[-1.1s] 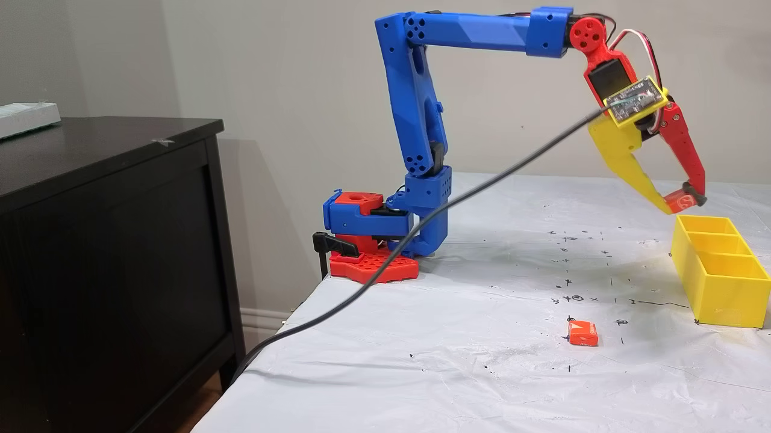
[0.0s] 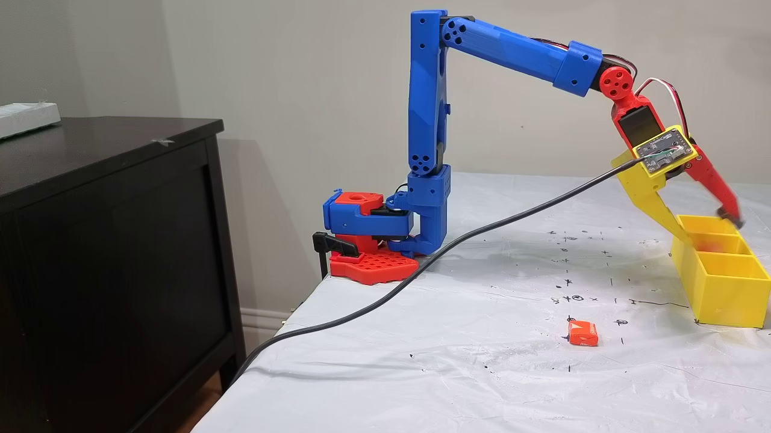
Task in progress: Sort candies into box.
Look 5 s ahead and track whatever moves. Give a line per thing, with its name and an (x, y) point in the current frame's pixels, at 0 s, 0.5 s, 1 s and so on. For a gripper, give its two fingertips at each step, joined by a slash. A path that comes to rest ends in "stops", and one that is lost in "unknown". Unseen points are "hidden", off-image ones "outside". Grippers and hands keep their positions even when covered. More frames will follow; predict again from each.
red wrapped candy: (583, 333) (583, 333) (583, 333) (583, 333) (583, 333) (583, 333) (585, 328) (608, 300) (692, 237) (721, 240) hidden
yellow and red gripper: (690, 243)/(738, 225) (670, 250)/(725, 228) (611, 269)/(651, 259) (556, 294)/(590, 292) (549, 335)/(617, 330) (561, 340)/(623, 337) (565, 334)/(606, 334) (591, 308)/(625, 305) (677, 246)/(712, 237) (706, 250)/(741, 240) (715, 254)/(763, 239)

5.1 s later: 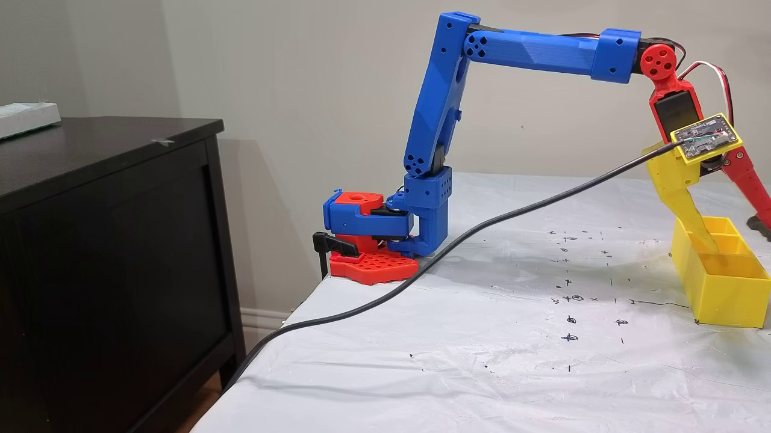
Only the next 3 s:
yellow and red gripper: (717, 254)/(770, 236) (712, 250)/(734, 243) (637, 229)/(646, 226) (556, 238)/(564, 234) (530, 255)/(537, 251) (524, 259)/(531, 255) (520, 261)/(528, 257)

